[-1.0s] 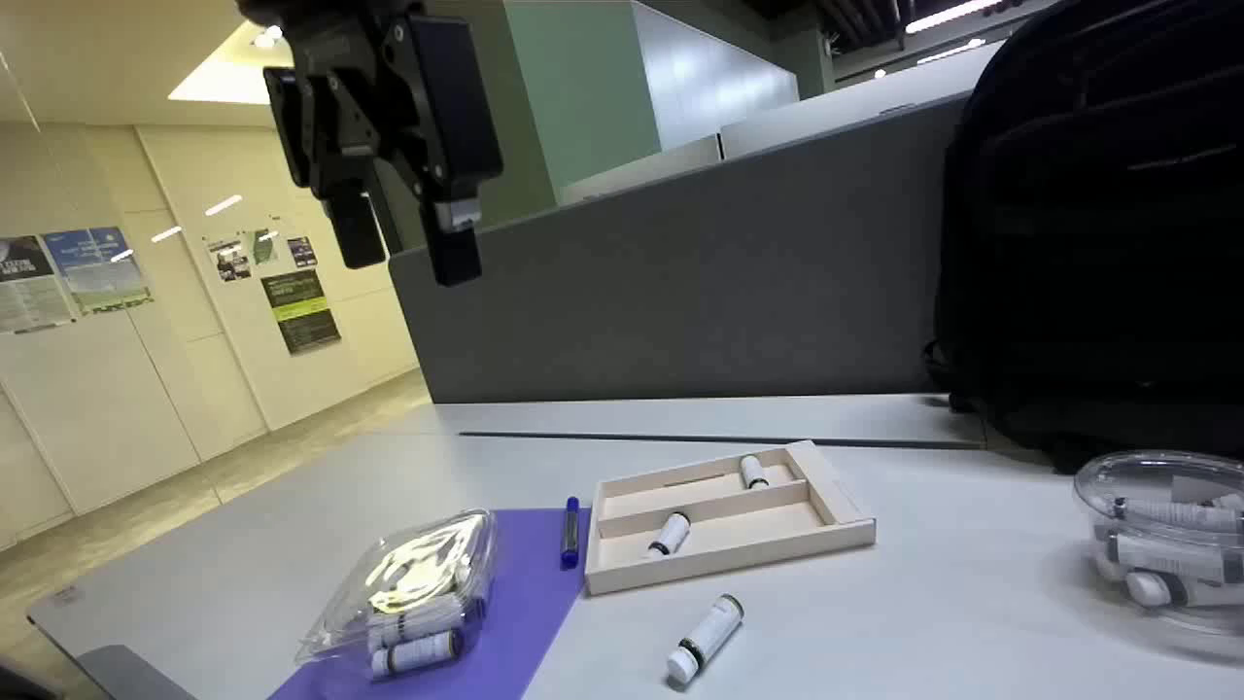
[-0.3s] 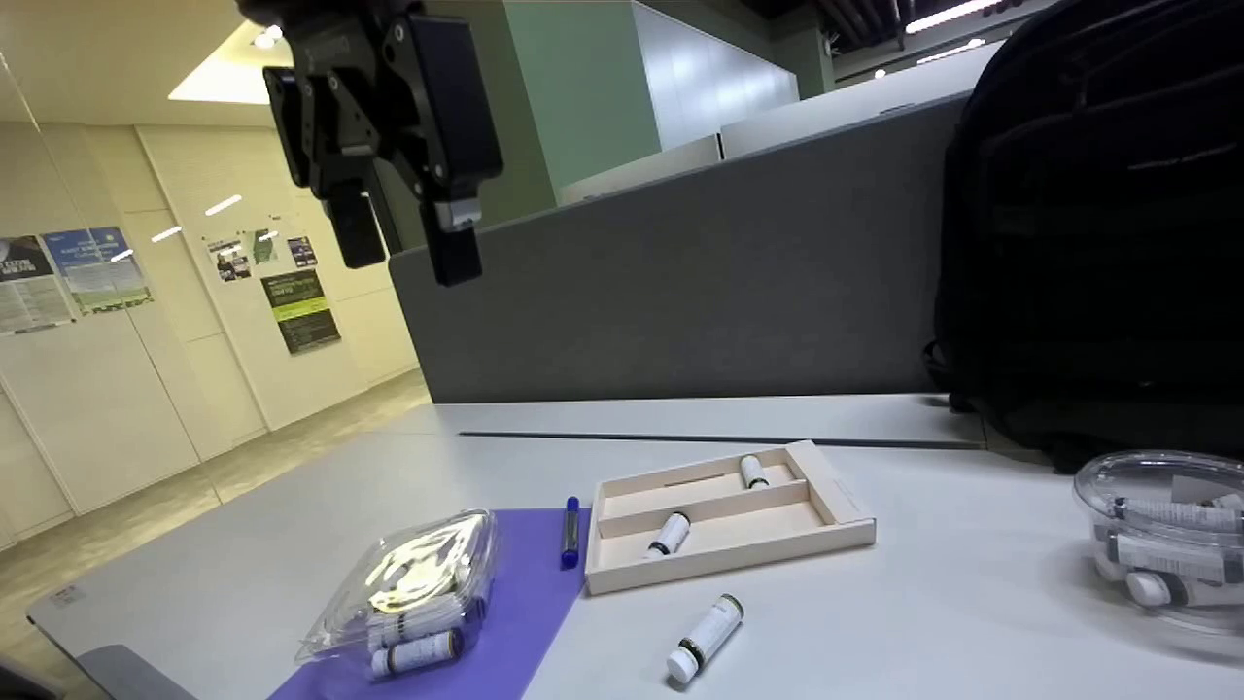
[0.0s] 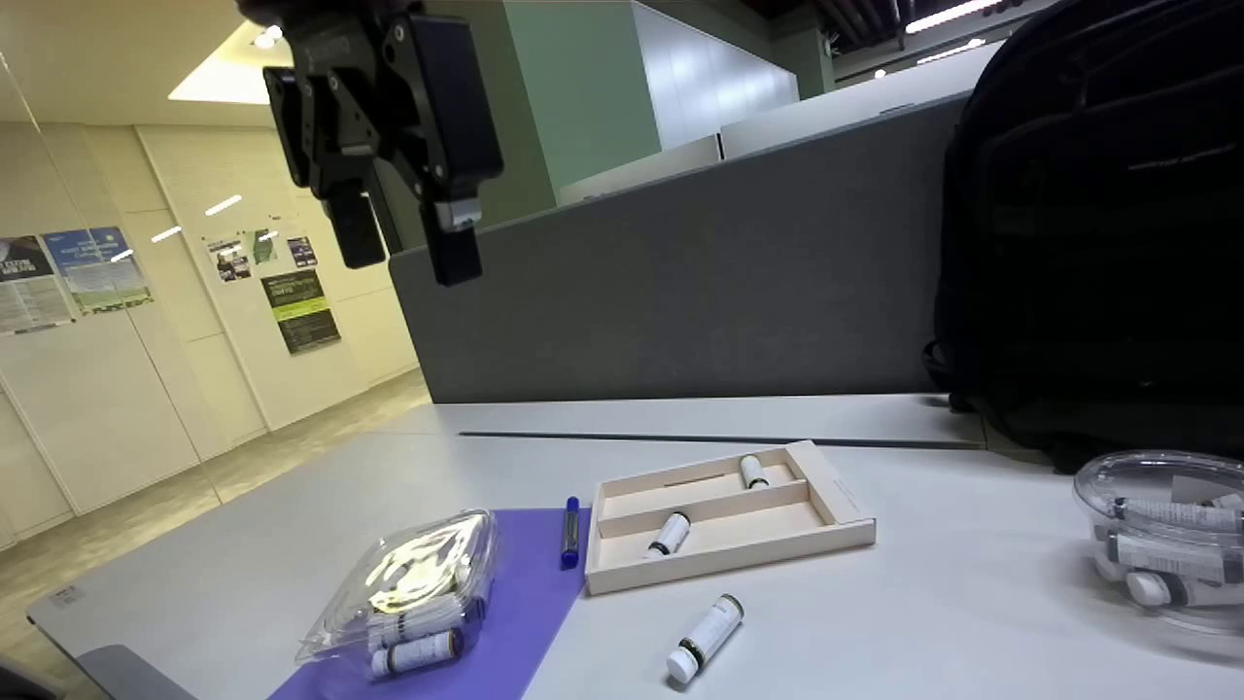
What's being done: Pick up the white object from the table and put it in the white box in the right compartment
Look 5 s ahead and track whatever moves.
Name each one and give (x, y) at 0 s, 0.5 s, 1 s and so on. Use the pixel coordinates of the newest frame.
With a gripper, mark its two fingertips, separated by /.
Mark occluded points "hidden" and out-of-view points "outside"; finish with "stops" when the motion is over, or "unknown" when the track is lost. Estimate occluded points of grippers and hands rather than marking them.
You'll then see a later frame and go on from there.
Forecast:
small white cylindrical vial: (706, 638) (706, 638) (706, 638) (706, 638) (706, 638) (706, 638) (706, 638) (706, 638) (706, 638) (708, 639) (697, 609)
gripper: (462, 278)/(373, 264) (484, 275)/(392, 262) (651, 367)/(554, 329) (736, 477)/(645, 434) (804, 529)/(712, 501) (804, 568)/(712, 539) (796, 585)/(702, 558) (765, 641)/(673, 611) (750, 647)/(659, 615) (739, 652)/(679, 631) (726, 644)/(699, 635)

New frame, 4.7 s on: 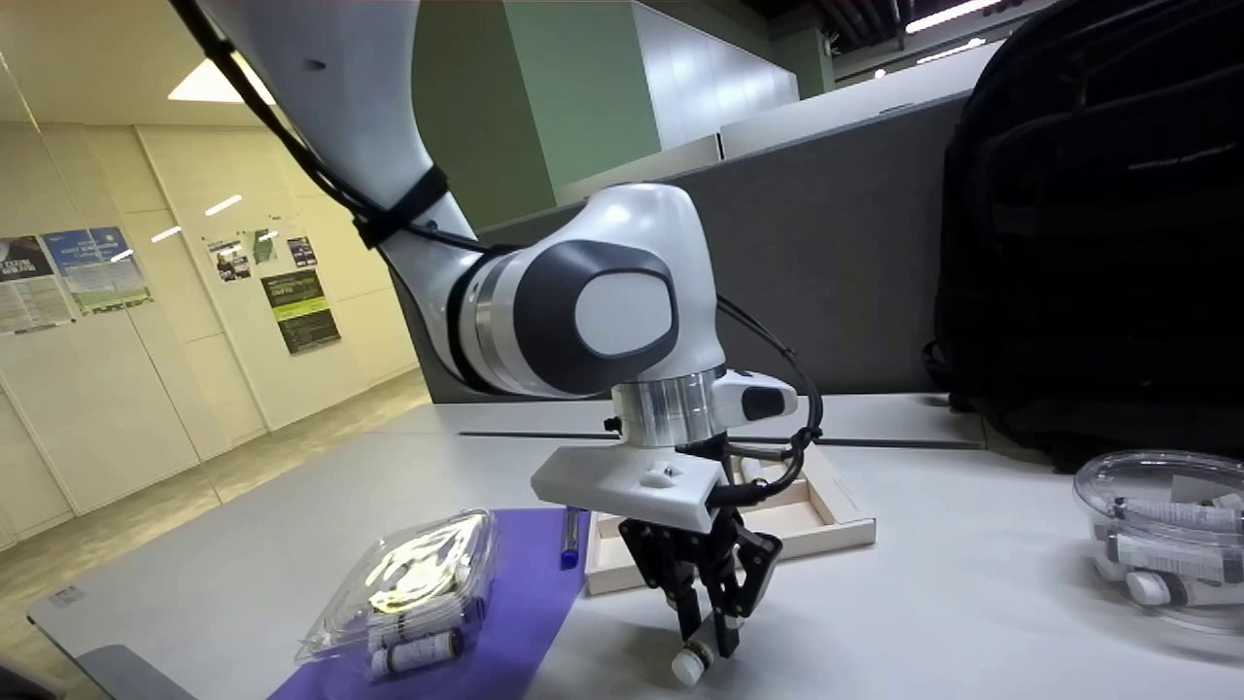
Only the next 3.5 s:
small white cylindrical vial: (709, 640) (686, 581) (663, 523) (655, 510) (653, 506) (647, 529) (639, 539) (636, 541)
gripper: (731, 648)/(694, 635) (720, 620)/(693, 614) (679, 524)/(656, 521) (651, 496)/(633, 490) (662, 510)/(646, 502) (658, 532)/(637, 523) (666, 523)/(617, 504) (675, 485)/(617, 471)

